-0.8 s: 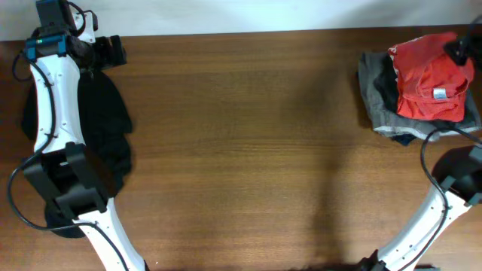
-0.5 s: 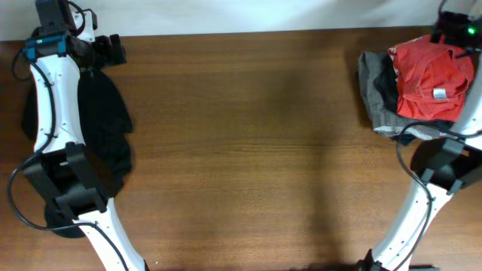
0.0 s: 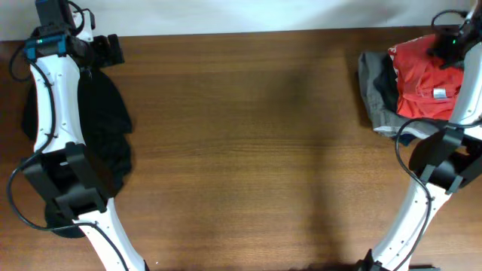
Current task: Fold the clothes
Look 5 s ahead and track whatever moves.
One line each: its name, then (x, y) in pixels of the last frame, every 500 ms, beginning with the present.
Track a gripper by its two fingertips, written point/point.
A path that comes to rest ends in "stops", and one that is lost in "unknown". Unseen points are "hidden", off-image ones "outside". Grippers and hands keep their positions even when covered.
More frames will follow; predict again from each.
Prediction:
robot's right gripper: (434, 52)/(453, 60) (421, 83)/(422, 83) (428, 69)/(429, 69) (466, 13)/(480, 17) (343, 19)/(375, 25) (329, 14)/(368, 10) outside (374, 58)/(430, 48) (342, 139)/(384, 134) (327, 167)/(364, 160) (325, 169)/(363, 161)

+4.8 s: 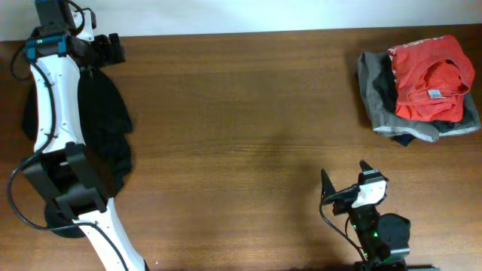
robot's left gripper: (88, 59)/(123, 51) (88, 59)/(123, 51) (88, 59)/(123, 51) (88, 59)/(123, 51) (88, 54)/(124, 47) (79, 55)/(128, 55) (106, 130)/(150, 131) (119, 163)/(160, 164) (113, 165)/(156, 165) (115, 173)/(157, 172) (115, 173)/(156, 172)

